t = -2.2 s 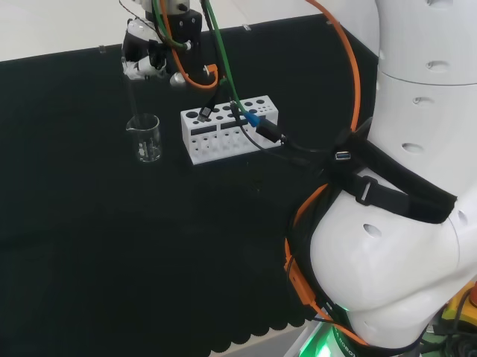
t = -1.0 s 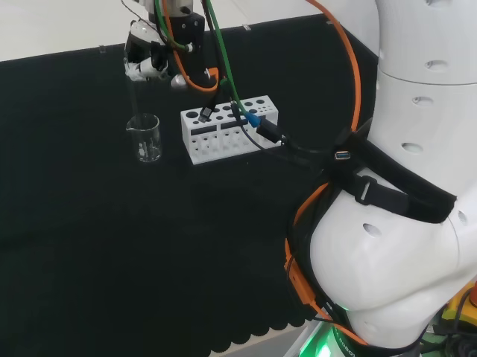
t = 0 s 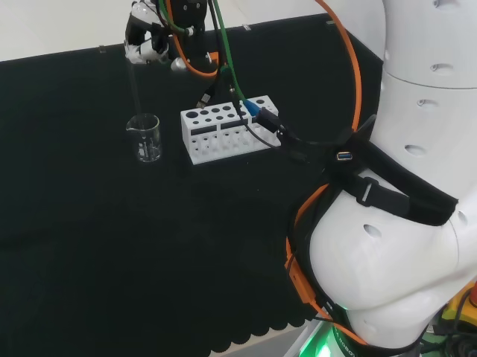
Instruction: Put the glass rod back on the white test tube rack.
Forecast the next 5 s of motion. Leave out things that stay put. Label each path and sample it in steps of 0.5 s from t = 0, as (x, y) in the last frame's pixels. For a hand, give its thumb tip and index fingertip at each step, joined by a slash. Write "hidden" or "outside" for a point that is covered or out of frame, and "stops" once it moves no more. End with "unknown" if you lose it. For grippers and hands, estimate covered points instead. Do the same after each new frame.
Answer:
glass rod: (134, 86) (142, 71) (147, 57) (158, 49) (168, 47) (177, 46) (183, 46) (187, 48) (189, 50) (188, 52) (185, 55)
five-fingered robot hand: (130, 57)/(128, 50) (138, 37)/(136, 30) (144, 22)/(141, 16) (155, 13)/(152, 7) (166, 11)/(163, 5) (177, 10)/(174, 4) (183, 11)/(181, 5) (186, 13)/(184, 7) (188, 14)/(186, 8) (188, 16)/(186, 10) (185, 19)/(183, 13)

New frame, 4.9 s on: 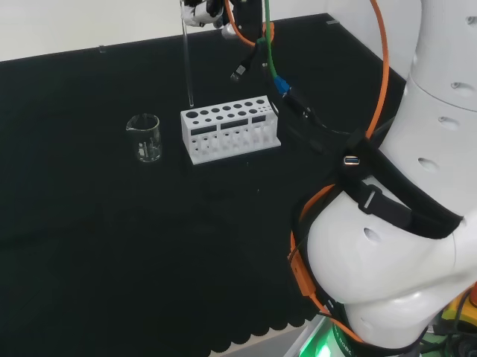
glass rod: (186, 54) (182, 58) (181, 60) (183, 62) (190, 62) (194, 63) (193, 63) (192, 61) (190, 64) (188, 77) (188, 86)
five-fingered robot hand: (186, 19)/(184, 13) (182, 23)/(180, 16) (181, 25)/(179, 18) (183, 28)/(181, 21) (190, 28)/(188, 21) (193, 28)/(191, 22) (192, 29)/(190, 22) (191, 26)/(189, 19) (189, 30)/(187, 23) (187, 43)/(185, 37) (187, 53)/(185, 46)

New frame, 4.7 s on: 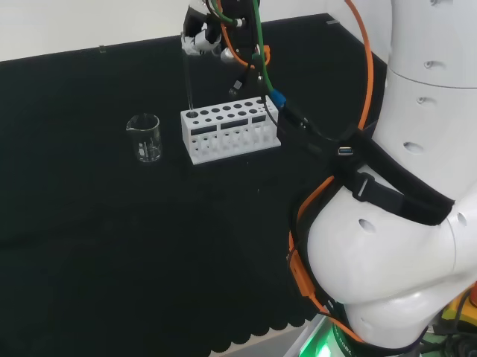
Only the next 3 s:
glass rod: (188, 82) (188, 89) (188, 93) stops
five-fingered robot hand: (186, 48)/(184, 42) (187, 56)/(185, 50) (188, 61)/(186, 55) (189, 63)/(187, 56) (191, 64)/(188, 57) (193, 65)/(189, 56) (195, 67)/(190, 55)

